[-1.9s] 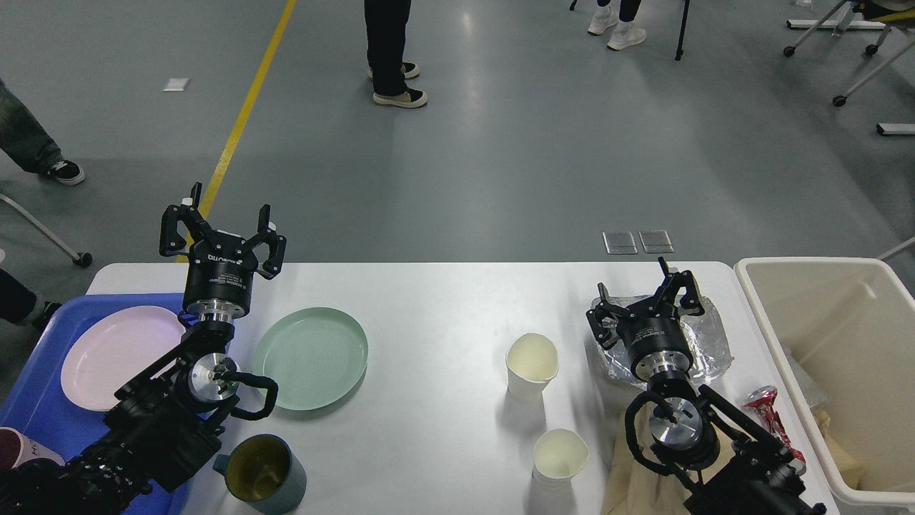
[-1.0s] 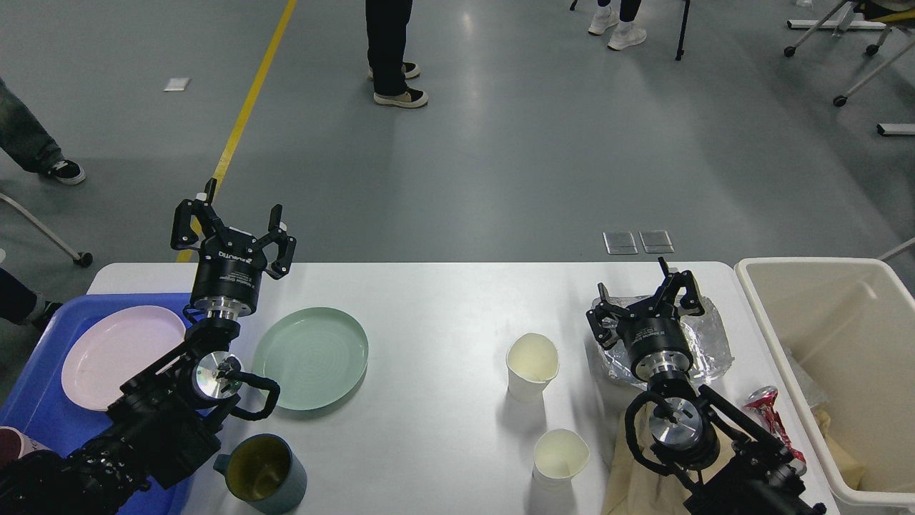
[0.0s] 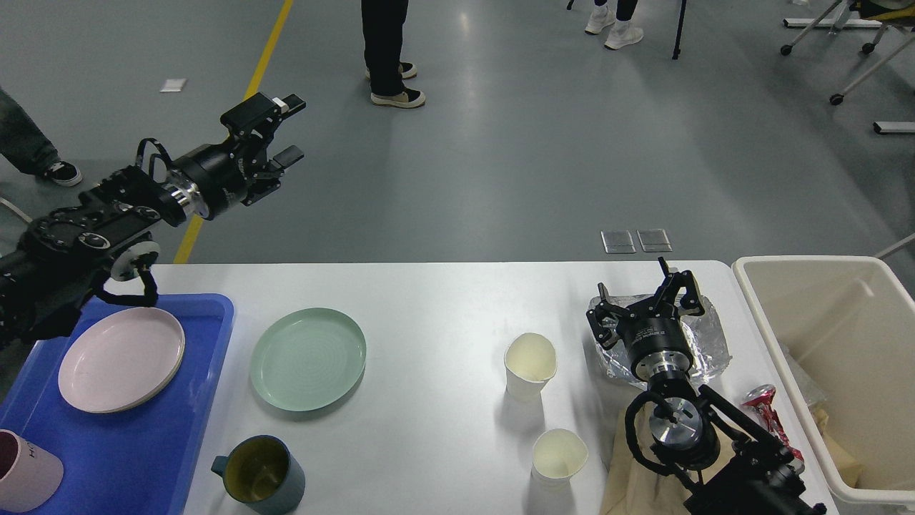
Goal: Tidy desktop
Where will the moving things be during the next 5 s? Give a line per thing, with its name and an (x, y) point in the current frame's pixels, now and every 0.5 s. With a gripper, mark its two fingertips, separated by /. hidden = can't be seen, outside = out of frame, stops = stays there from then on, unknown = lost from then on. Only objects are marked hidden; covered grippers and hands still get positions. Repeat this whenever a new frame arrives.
robot's left gripper: (308, 102)/(307, 148) (255, 97)/(239, 138) (232, 137)/(194, 164) (271, 188)/(228, 210) (349, 194)/(306, 212) (421, 205)/(372, 211) (435, 184)/(384, 188) (413, 253)/(365, 257) (411, 282)/(363, 288) (361, 403)/(302, 414) (299, 440)/(238, 436)

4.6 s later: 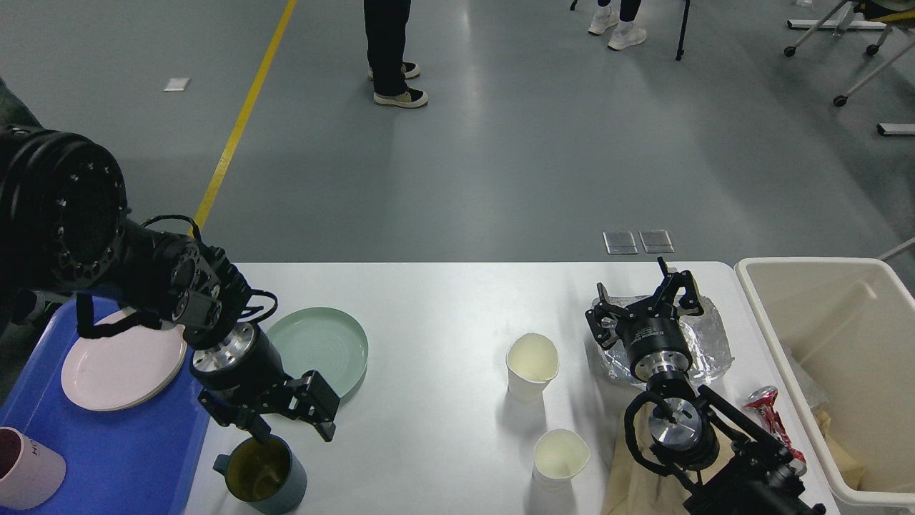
dark teal mug: (262, 473) (262, 473) (262, 473) (262, 473) (262, 474) (263, 475) (260, 467) (217, 395) (175, 327) (139, 406) (97, 474)
robot's left gripper: (331, 430)/(272, 433) (293, 435)/(232, 430) (271, 436)/(214, 420) (267, 458)/(215, 433) (268, 463)/(232, 444) (255, 465)/(246, 459) (249, 460)/(249, 460) (233, 400)/(233, 400) (152, 318)/(152, 318) (91, 425)/(91, 425) (71, 464)/(71, 464)

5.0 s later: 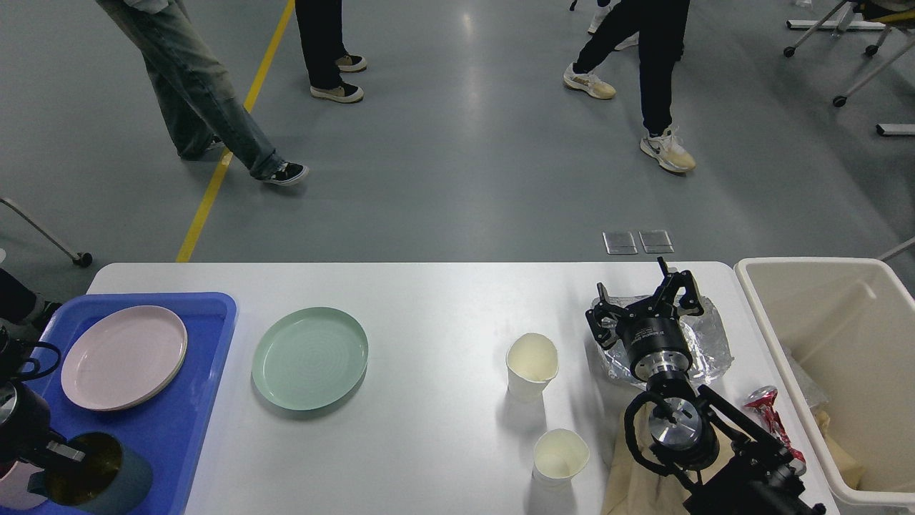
robot's left gripper: (71, 464)/(71, 464) (93, 477)/(65, 469) (103, 459)/(42, 443) (204, 303)/(143, 316) (266, 328)/(215, 358) (292, 364)/(253, 398) (292, 378)/(257, 410) (280, 381)/(259, 400) (274, 389)/(269, 394) (270, 396)/(270, 396) (274, 388)/(274, 388)

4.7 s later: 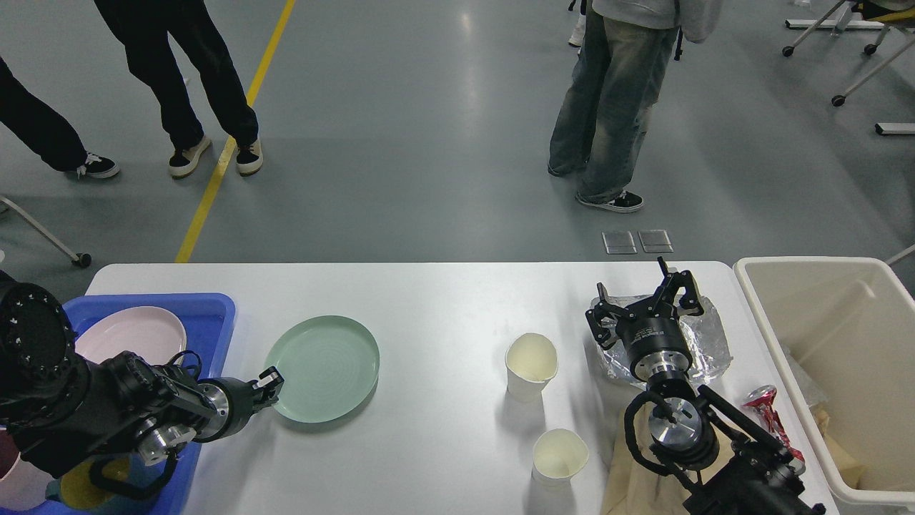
light green plate: (323, 369) (320, 346) (179, 248) (117, 271) (106, 334) (108, 351) (119, 355) stops
robot's left gripper: (268, 396)/(268, 396) (261, 372)/(261, 372) (99, 229)/(99, 229) (19, 289)/(19, 289) (31, 346)/(30, 346) (44, 344)/(11, 351) (65, 340)/outside (121, 252)/(91, 301) (145, 168)/(160, 225) (34, 155)/(96, 204) (12, 162)/(83, 203)

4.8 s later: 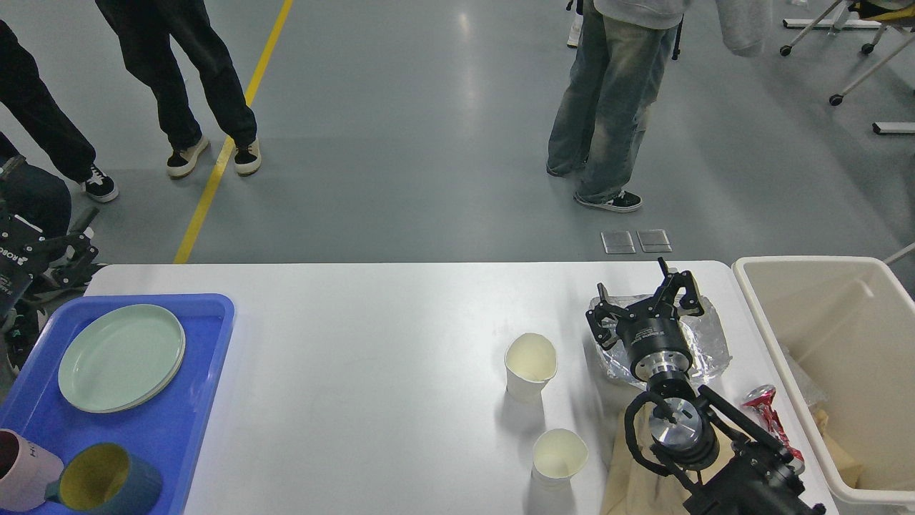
robot's left gripper: (34, 161)/(98, 208) (53, 162)/(125, 195) (233, 168)/(293, 195) (251, 192)/(304, 220) stops
robot's right gripper: (659, 259)/(605, 283) (659, 259)/(605, 283) (659, 259)/(606, 282) (659, 259)/(606, 283) (659, 258)/(606, 282) (659, 258)/(605, 281) (728, 139)/(667, 169) outside/(747, 32) (651, 94)/(685, 134) (548, 261)/(605, 283) (588, 303)/(654, 329)

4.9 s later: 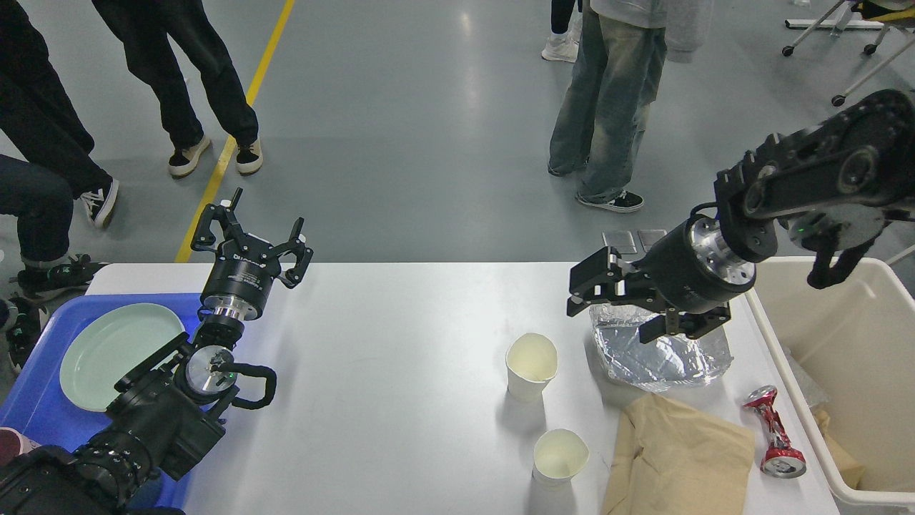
brown paper bag: (679, 461) (679, 461) (679, 461) (679, 461) (679, 461) (680, 463) (672, 425) (657, 363) (658, 301) (757, 265) (865, 305)
robot's right gripper: (574, 305)/(640, 328) (668, 346)/(731, 388) (688, 396)/(753, 441) (641, 426)/(698, 471) (626, 468)/(689, 500) (656, 492)/(656, 492) (654, 481)/(654, 481) (642, 400)/(642, 400) (660, 287)/(660, 287) (757, 255)/(757, 255) (863, 299)/(863, 299)

